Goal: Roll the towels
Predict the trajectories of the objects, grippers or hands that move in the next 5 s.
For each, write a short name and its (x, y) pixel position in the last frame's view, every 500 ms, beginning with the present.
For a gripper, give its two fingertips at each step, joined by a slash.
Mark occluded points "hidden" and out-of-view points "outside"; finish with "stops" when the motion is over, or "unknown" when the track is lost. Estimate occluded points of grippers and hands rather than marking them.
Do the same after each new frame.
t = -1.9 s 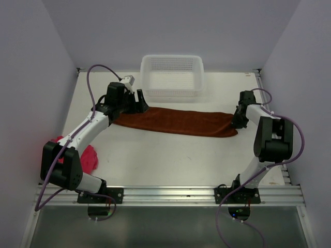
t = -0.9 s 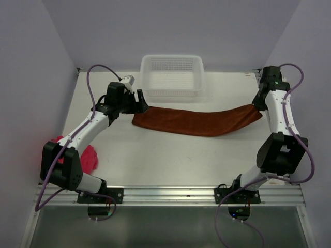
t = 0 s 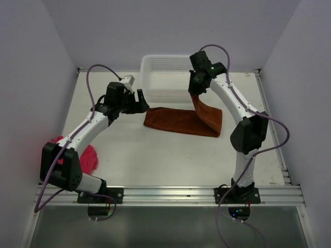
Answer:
brown towel: (187, 120) (179, 119) (176, 119) (175, 119) (175, 119) (175, 119) (175, 119) (175, 120) (174, 128) (177, 133) (177, 133)
robot's left gripper: (136, 108)/(149, 107) (137, 108)/(149, 107) (137, 107)/(149, 107) (135, 106)/(148, 106) (136, 109)/(148, 108) (136, 120)/(146, 119) (137, 121)/(147, 120) (140, 124)/(145, 124) (139, 140)/(142, 140) (134, 126)/(142, 124) (148, 115)/(153, 115)
robot's right gripper: (192, 94)/(192, 94) (162, 100)/(162, 100) (153, 104)/(153, 104) (149, 103)/(155, 104) (185, 108)/(190, 109) (201, 128)/(205, 129) (199, 130)/(204, 132) (202, 133)/(203, 133) (203, 137)/(203, 137) (204, 139)/(209, 140) (206, 133)/(206, 134)

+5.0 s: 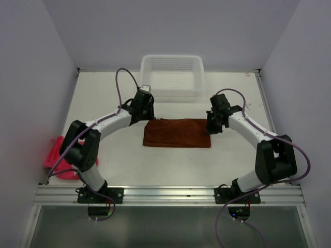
robot's left gripper: (148, 115)/(153, 115) (148, 118)/(154, 118) (148, 118)/(154, 119) (145, 118)/(150, 118) (143, 116)/(148, 116) (143, 108)/(151, 108) (193, 98)/(202, 100) (200, 120)/(209, 122) (205, 122)/(213, 124) (203, 124)/(210, 125) (204, 124)/(206, 124)
robot's right gripper: (206, 133)/(206, 134) (204, 139)/(204, 139) (203, 140)/(203, 140) (203, 140)/(203, 140) (203, 140)/(203, 140) (204, 131)/(209, 132) (210, 145)/(214, 147) (207, 144)/(211, 146) stops

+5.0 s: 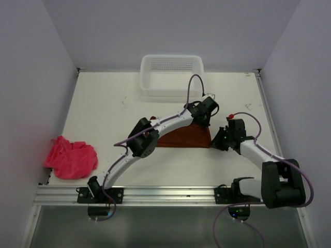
robot's left gripper: (204, 124)/(206, 124) (204, 122)/(205, 122) (205, 122)/(205, 122) (203, 119)/(204, 119) (204, 119)/(204, 119) (200, 122)/(200, 122) (198, 122)/(198, 122) stops
robot's right gripper: (209, 145)/(209, 145) (209, 144)/(209, 144) (208, 145)/(208, 146) (208, 140)/(209, 140) (210, 140)/(211, 140) (207, 141)/(207, 141) (202, 139)/(209, 140) (200, 138)/(209, 139) (201, 139)/(208, 140) (204, 142)/(210, 143) (203, 130)/(206, 130)

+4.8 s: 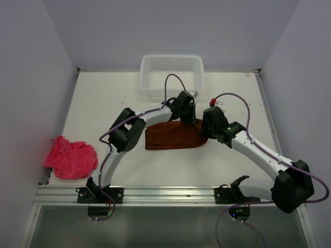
robot's left gripper: (196, 122)/(196, 122) (196, 123)/(196, 123) (195, 123)/(195, 123) (195, 123)/(195, 123) (195, 123)/(195, 123) (195, 123)/(195, 123) (195, 123)/(195, 123) (192, 121)/(194, 121) (191, 123)/(193, 124) (196, 129)/(198, 129) (196, 131)/(197, 132)
robot's right gripper: (202, 132)/(209, 133) (204, 132)/(205, 132) (201, 137)/(202, 137) (199, 139)/(199, 139) (206, 131)/(206, 131) (202, 136)/(202, 136) (198, 139)/(198, 139) (197, 138)/(197, 138) (197, 138)/(197, 138) (197, 138)/(197, 138) (196, 138)/(200, 138)

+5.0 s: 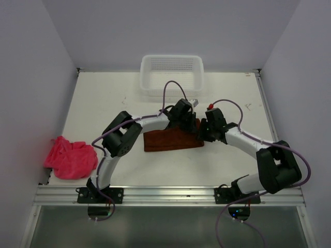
brown towel: (174, 135) (174, 135) (174, 135) (175, 136) (177, 137) (179, 138) (181, 139) stops
robot's left gripper: (196, 131)/(197, 132) (196, 131)/(197, 132) (196, 132)/(197, 132) (196, 132)/(197, 132) (196, 131)/(197, 131) (192, 121)/(195, 121) (194, 118)/(199, 119) (194, 119)/(198, 120) (195, 122)/(200, 122) (197, 123)/(202, 123) (206, 123)/(214, 124)
robot's right gripper: (196, 138)/(200, 138) (198, 143)/(203, 144) (199, 139)/(207, 141) (197, 141)/(203, 143) (200, 142)/(200, 142) (205, 144)/(205, 144) (208, 143)/(208, 143) (208, 142)/(208, 142) (208, 142)/(208, 142) (209, 145)/(209, 145) (209, 145)/(209, 145)

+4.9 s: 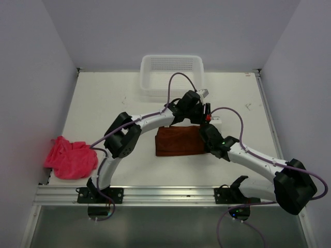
brown towel: (182, 141) (182, 141) (182, 141) (181, 141) (179, 142) (177, 142) (176, 143) stops
robot's left gripper: (206, 123)/(213, 124) (203, 125)/(212, 126) (203, 127)/(210, 129) (206, 128)/(206, 128) (200, 124)/(200, 124) (195, 126)/(195, 126) (192, 127)/(192, 127) (190, 126)/(190, 126) (190, 126)/(190, 126) stops
robot's right gripper: (209, 145)/(209, 145) (209, 146)/(209, 146) (208, 145)/(208, 145) (207, 144)/(208, 144) (201, 143)/(201, 143) (196, 144)/(197, 144) (191, 143)/(196, 141) (196, 138)/(203, 138) (193, 140)/(201, 142) (194, 143)/(198, 144) (195, 143)/(197, 144)

